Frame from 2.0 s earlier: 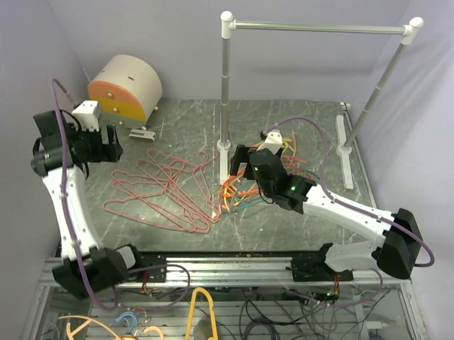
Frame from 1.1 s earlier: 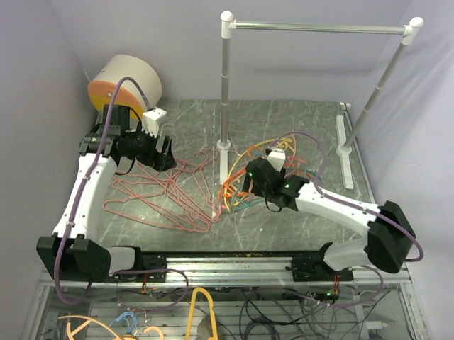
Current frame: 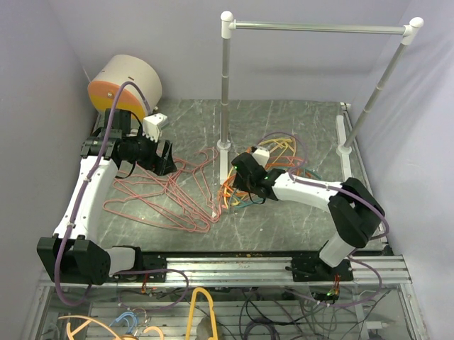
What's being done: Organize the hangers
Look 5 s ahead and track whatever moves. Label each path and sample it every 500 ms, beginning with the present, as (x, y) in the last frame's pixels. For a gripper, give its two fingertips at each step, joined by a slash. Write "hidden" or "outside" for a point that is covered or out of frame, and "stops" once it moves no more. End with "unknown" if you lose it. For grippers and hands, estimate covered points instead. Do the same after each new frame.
teal plastic hanger: (270, 183) (265, 170) (270, 167) (304, 109) (295, 100) (303, 84) (308, 76) (310, 68) (311, 61) (310, 68) (307, 67)
robot's right gripper: (236, 182)/(245, 184) (239, 185)/(240, 185) (255, 181)/(256, 182) (276, 145)/(277, 145) (283, 122)/(283, 122) (298, 110)/(297, 110) (306, 96)/(305, 96) (307, 82)/(306, 82) (306, 79)/(305, 79) (312, 90)/(296, 98) (299, 142)/(308, 147)

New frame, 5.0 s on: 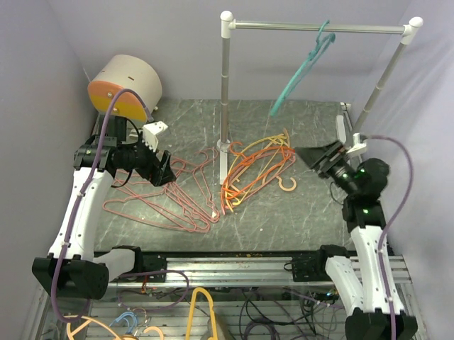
orange plastic hanger: (252, 169) (252, 169) (252, 169) (252, 169) (252, 169) (252, 168) (250, 167) (256, 161) (276, 160) (289, 156) (307, 149)
yellow hanger with metal hook: (250, 164) (250, 164) (250, 164) (250, 164) (250, 164) (250, 164) (247, 164) (240, 161) stops
robot's left gripper: (161, 164)/(176, 178) (162, 165)/(176, 179) (161, 171)/(174, 185) stops
robot's right gripper: (295, 148)/(304, 155) (230, 169)/(250, 175) (218, 159)/(234, 164) (212, 167)/(229, 170) (216, 173)/(234, 177) (222, 175)/(228, 177) (225, 176)/(226, 176) (240, 177)/(241, 177) (263, 178)/(264, 178) (273, 175)/(274, 175) (298, 161)/(298, 162)

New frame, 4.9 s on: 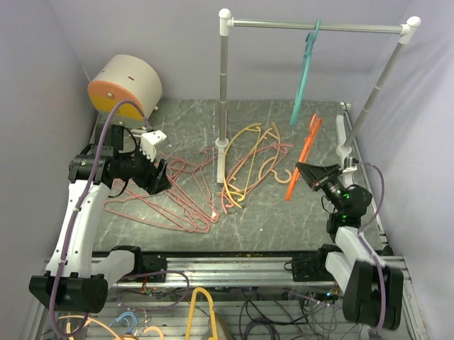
teal plastic hanger: (305, 70) (307, 69) (308, 71) (295, 68) (271, 62) (281, 67) (275, 60) (275, 56) (273, 66) (267, 67) (243, 65)
orange plastic hanger: (305, 152) (319, 126) (329, 103) (314, 104) (294, 110) (317, 94) (324, 72) (319, 60) (301, 55) (279, 64) (250, 61)
robot's right gripper: (298, 163)/(297, 163) (312, 147)/(312, 148) (326, 123)/(325, 123) (313, 128)/(313, 128) (287, 145)/(286, 145) (312, 116)/(312, 116) (321, 90)/(320, 91) (318, 79)/(317, 80) (305, 74)/(304, 75) (276, 78)/(276, 79) (251, 78)/(250, 79)

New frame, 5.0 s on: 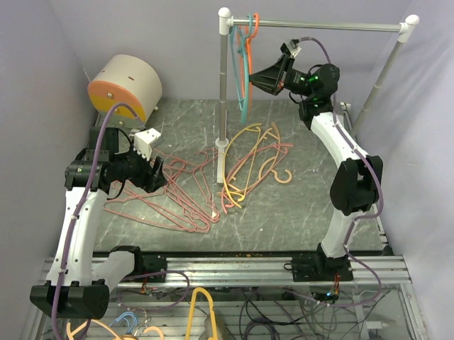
teal plastic hanger: (241, 65) (238, 67) (238, 66) (236, 68) (231, 68) (228, 68) (230, 66) (229, 64) stops
orange plastic hanger: (247, 60) (255, 66) (245, 66) (249, 69) (244, 69) (243, 68) (243, 66) (239, 64) stops
yellow hanger with metal hook: (240, 161) (240, 161) (240, 161) (240, 161) (240, 161) (240, 161) (241, 161) (247, 160) (282, 153) (306, 129) (304, 87)
robot's right gripper: (248, 79)/(248, 79) (260, 81)/(258, 90) (269, 129)/(277, 134) (250, 152)/(262, 159) (222, 159)/(234, 162) (219, 167)/(230, 168) (220, 170)/(225, 170) (226, 165)/(228, 165) (271, 158)/(273, 158) (296, 123)/(296, 124) (298, 82)/(298, 83)

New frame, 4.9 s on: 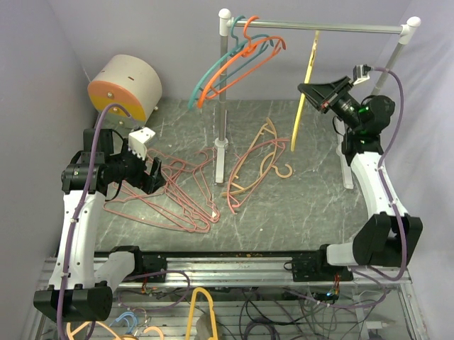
teal plastic hanger: (228, 63) (229, 62) (229, 62) (234, 65) (237, 65) (235, 66) (229, 66) stops
yellow hanger with metal hook: (304, 89) (297, 70) (273, 60) (261, 64) (257, 72) (253, 75) (249, 75) (248, 70) (248, 67) (244, 69) (251, 70)
beige plastic hanger: (258, 162) (258, 162) (258, 162) (258, 162) (258, 162) (258, 162) (258, 162) (258, 162) (258, 162) (258, 162) (249, 155)
robot's right gripper: (299, 85)/(299, 86) (293, 66)/(293, 67) (270, 56)/(270, 57) (251, 64)/(251, 64) (254, 66)/(256, 78) (261, 121)/(277, 127) (229, 165)/(247, 170) (224, 170)/(240, 173) (228, 170)/(237, 172) (228, 171)/(237, 172) (231, 169)/(232, 169)

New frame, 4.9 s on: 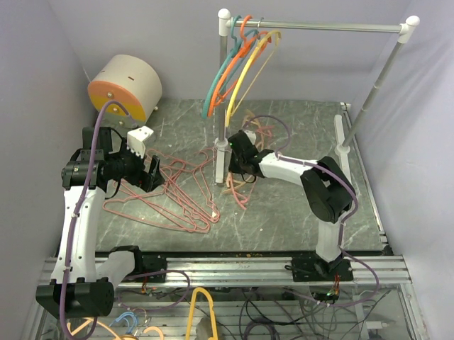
orange plastic hanger: (237, 64) (238, 67) (239, 68) (240, 67) (245, 67) (249, 67) (252, 65) (249, 63) (244, 65) (240, 67) (239, 66)
yellow hanger with metal hook: (250, 69) (252, 72) (253, 74) (256, 74) (259, 75) (262, 74) (263, 72) (261, 71) (254, 72) (252, 73) (249, 73)
pink hanger with metal hook: (248, 163) (265, 167) (283, 163) (299, 140) (300, 108) (300, 79) (290, 64) (271, 61) (261, 65) (259, 72) (257, 73)
robot's left gripper: (145, 167)/(164, 180) (145, 167)/(164, 180) (144, 166)/(163, 180) (144, 166)/(163, 181) (144, 166)/(163, 181) (144, 166)/(163, 181) (144, 167)/(163, 181) (141, 166)/(161, 180) (138, 166)/(159, 179) (139, 166)/(159, 179) (155, 168)/(173, 184)
robot's right gripper: (231, 169)/(232, 169) (243, 168)/(244, 168) (283, 163)/(284, 163) (293, 141)/(294, 142) (308, 89)/(308, 89) (304, 74)/(304, 74) (293, 65)/(293, 65) (272, 56)/(272, 57) (257, 61)/(257, 62) (271, 63)/(273, 72) (278, 100)/(288, 110)

